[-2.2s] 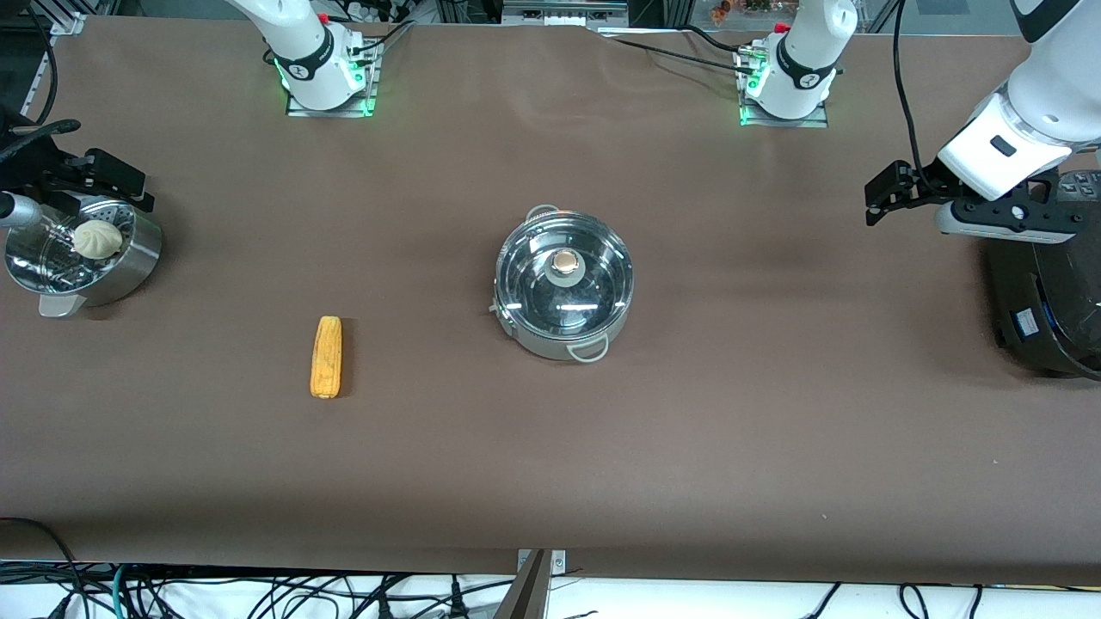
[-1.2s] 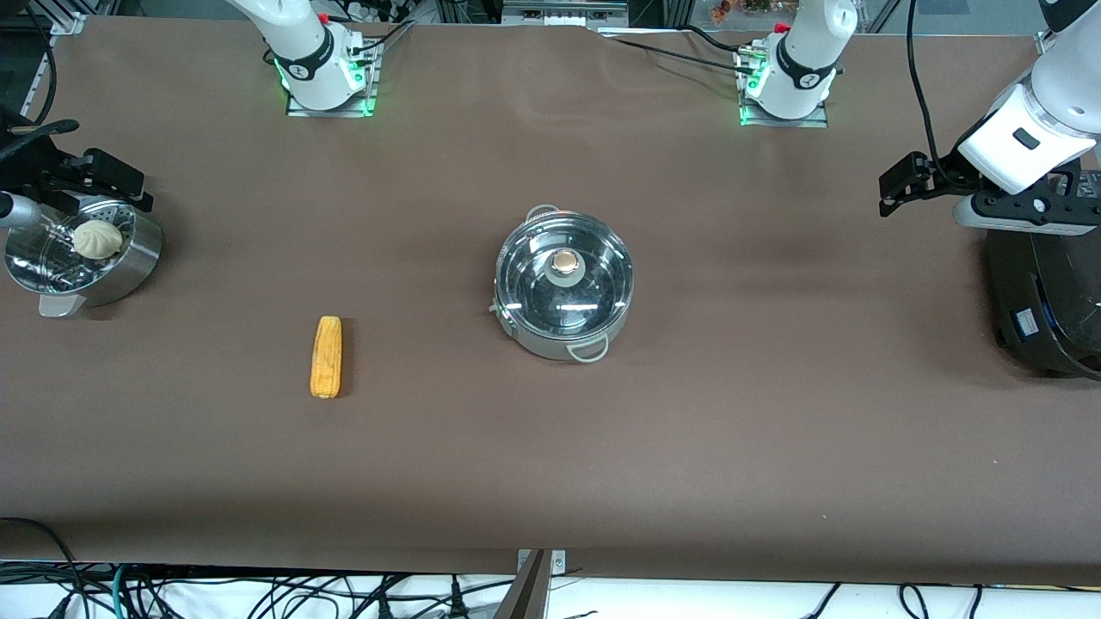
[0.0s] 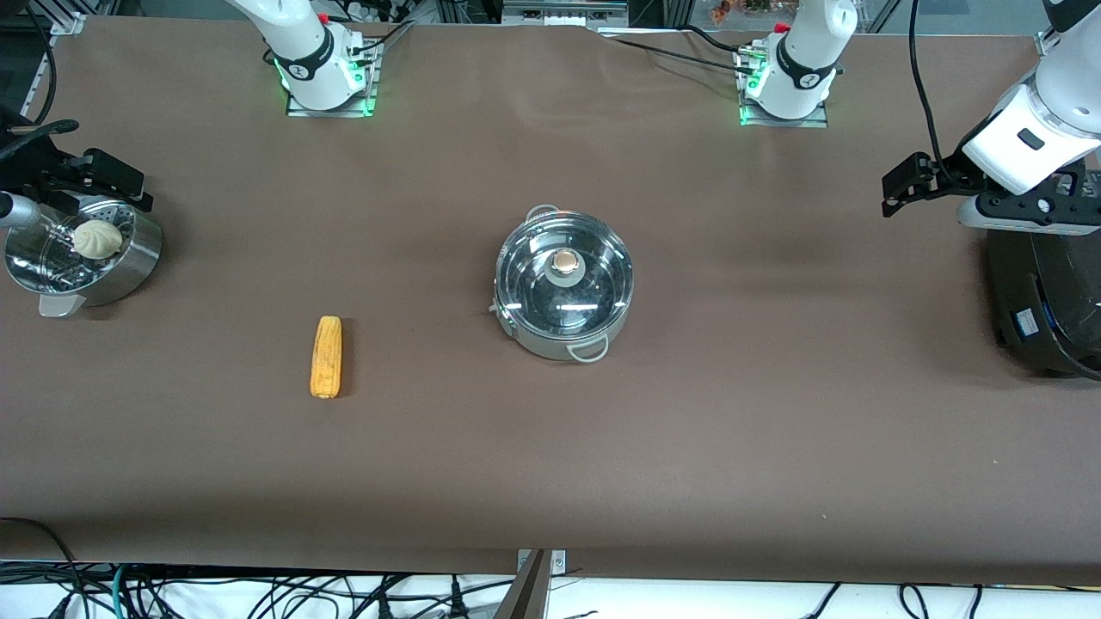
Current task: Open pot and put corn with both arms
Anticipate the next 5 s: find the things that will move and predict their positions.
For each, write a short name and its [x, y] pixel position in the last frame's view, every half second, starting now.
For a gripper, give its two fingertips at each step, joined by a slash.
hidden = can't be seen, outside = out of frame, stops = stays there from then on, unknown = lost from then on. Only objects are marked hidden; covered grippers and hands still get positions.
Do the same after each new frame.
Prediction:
glass pot lid: [564, 275] [564, 275] [564, 275] [564, 275] [564, 275] [564, 275] [564, 275] [565, 273] [639, 275] [729, 279] [813, 307]
robot's left gripper: [887, 210]/[956, 216] [858, 207]/[927, 217] [687, 228]/[751, 238] [568, 260]/[623, 271] [546, 261]/[598, 272] [534, 260]/[582, 271] [549, 266]/[575, 272] [549, 265]/[575, 271] [592, 252]/[622, 257] [712, 265]/[745, 267] [821, 306]/[850, 311]

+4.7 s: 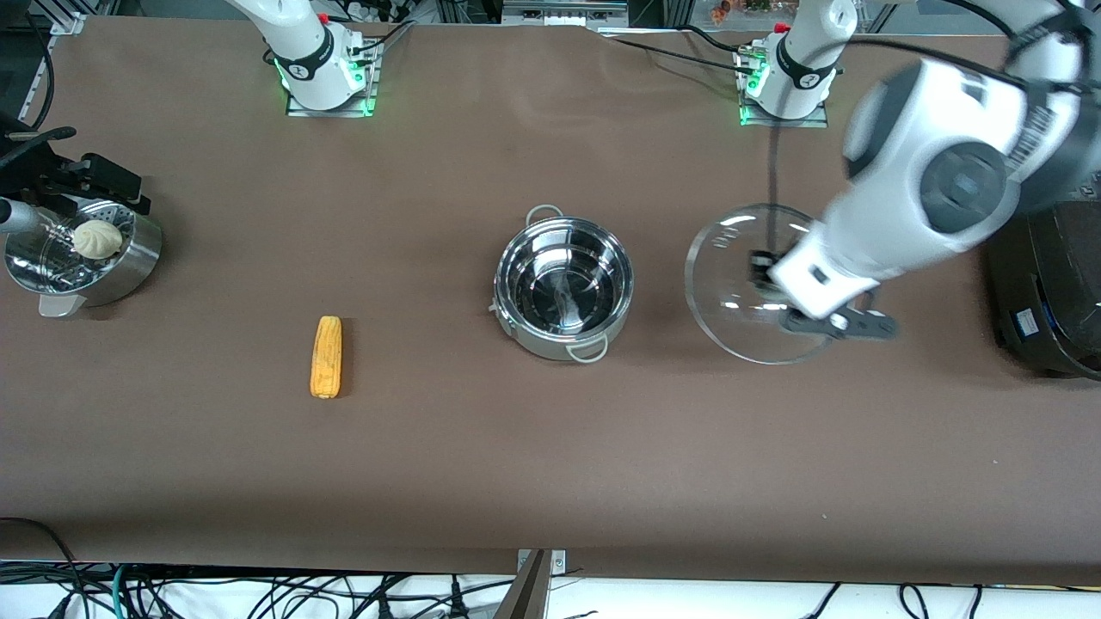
glass pot lid: [766, 284] [839, 320] [823, 321] [813, 323] stops
robot's left gripper: [761, 280]/[793, 282] [838, 318]/[866, 324] [819, 320]/[844, 326] [810, 321]/[834, 327] [804, 318]/[833, 326] [836, 301]/[886, 315] [900, 238]/[963, 256] [898, 226]/[963, 240] [888, 217]/[954, 227] [881, 211]/[946, 219] [911, 218]/[982, 222]
robot's right gripper: [78, 211]/[145, 208] [78, 211]/[145, 208] [78, 211]/[145, 208] [78, 211]/[145, 208] [88, 217]/[154, 214] [120, 230]/[184, 225] [189, 282]/[248, 275] [248, 332]/[299, 326] [278, 347]/[325, 344] [289, 349]/[333, 348] [301, 352]/[331, 350]

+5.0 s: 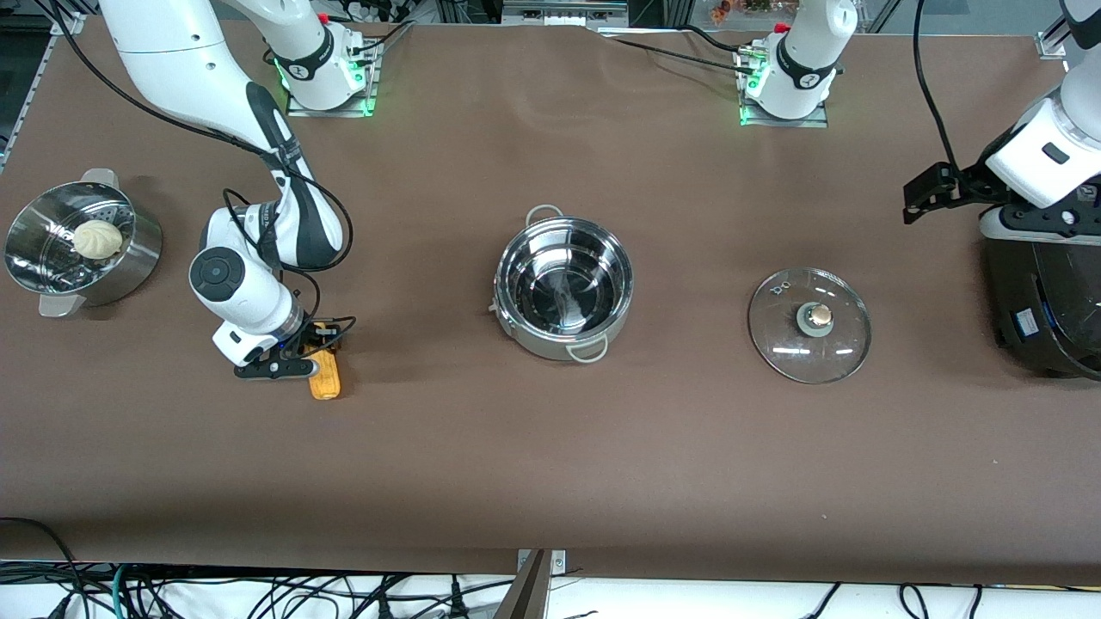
yellow corn cob: [323, 359] [319, 362] [325, 354] [401, 329] [479, 303] [556, 278] stops
robot's right gripper: [300, 351]/[331, 350] [310, 353]/[323, 352] [314, 347]/[329, 346] [421, 296]/[436, 296] [543, 249]/[559, 251] [554, 258]/[570, 260] [542, 252]/[584, 261] [507, 257]/[559, 270] [381, 293]/[439, 299] [265, 276]/[327, 279] [142, 224]/[208, 219]

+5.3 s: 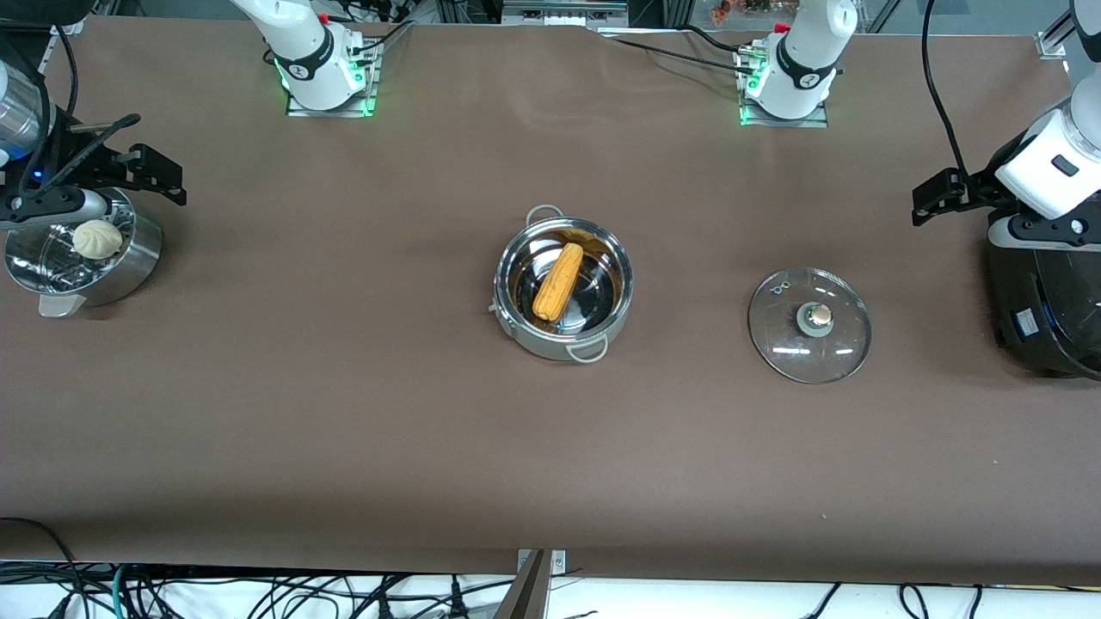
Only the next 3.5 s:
robot's right gripper: [114, 209]/[181, 200] [118, 216]/[185, 207] [114, 218]/[181, 210] [110, 224]/[178, 216] [111, 237]/[178, 229] stops

